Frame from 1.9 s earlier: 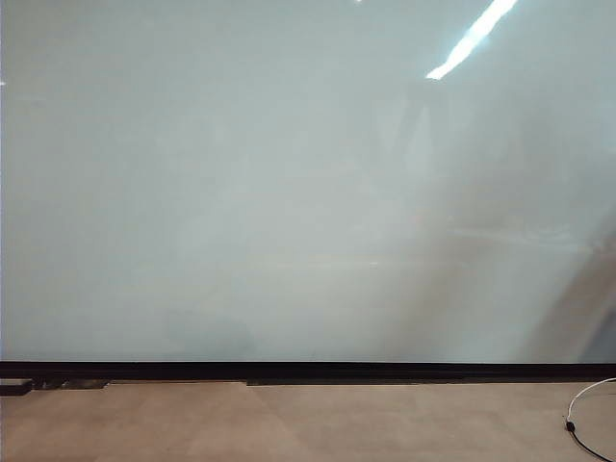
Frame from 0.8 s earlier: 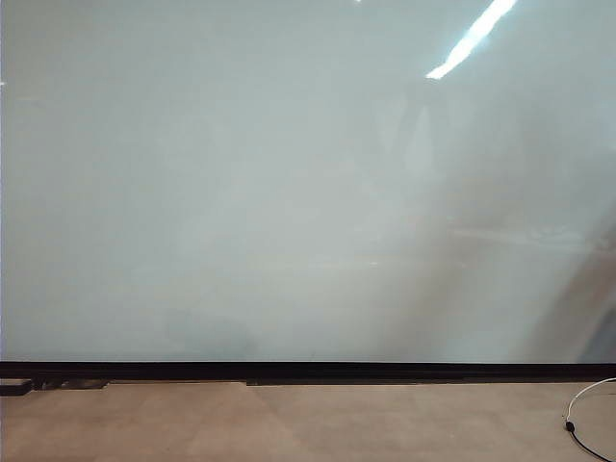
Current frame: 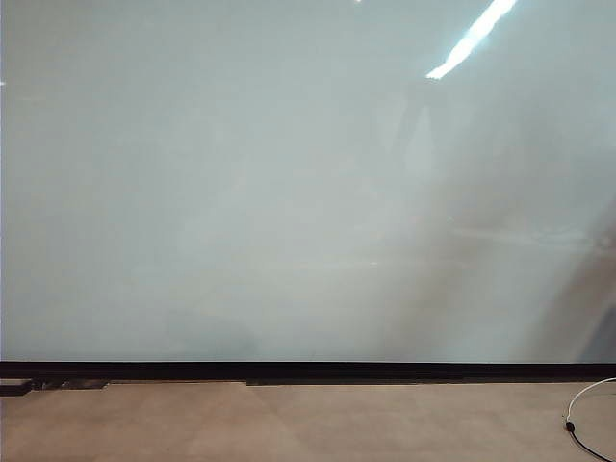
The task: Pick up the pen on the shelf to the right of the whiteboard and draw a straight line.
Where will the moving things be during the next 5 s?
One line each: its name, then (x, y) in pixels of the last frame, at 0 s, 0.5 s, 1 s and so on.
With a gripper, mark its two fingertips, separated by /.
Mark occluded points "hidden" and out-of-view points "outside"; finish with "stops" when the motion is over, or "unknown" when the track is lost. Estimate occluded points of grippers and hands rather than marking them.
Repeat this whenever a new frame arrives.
white marker pen: hidden hidden hidden hidden hidden hidden (454, 175) (325, 191) (319, 197) (327, 201) (337, 205)
robot's right gripper: outside outside outside outside outside outside (473, 172)/(481, 171) (334, 188)/(341, 188) (329, 191)/(336, 191) (342, 199)/(348, 199) (349, 201)/(355, 201)

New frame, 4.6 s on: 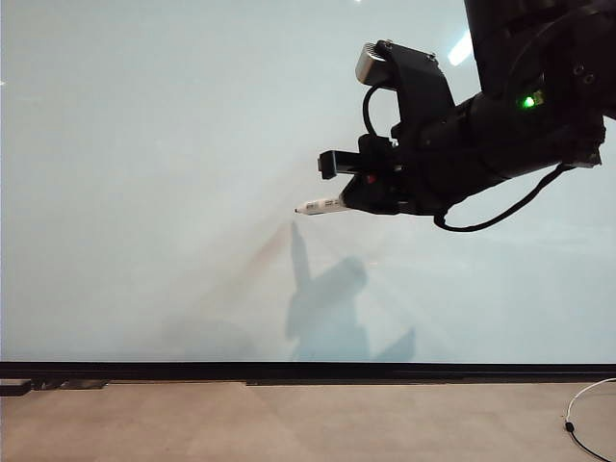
white marker pen: (330, 205) (339, 206) (350, 213) (358, 216) (390, 212) (425, 215) (472, 208) (501, 184) hidden hidden hidden
robot's right gripper: (344, 200)/(350, 201) (356, 201)/(362, 201) (361, 203)/(368, 203) (371, 211)/(377, 211) (410, 201)/(416, 201) (444, 210)/(450, 209) (512, 199)/(519, 198) (512, 190)/(518, 190) outside outside outside

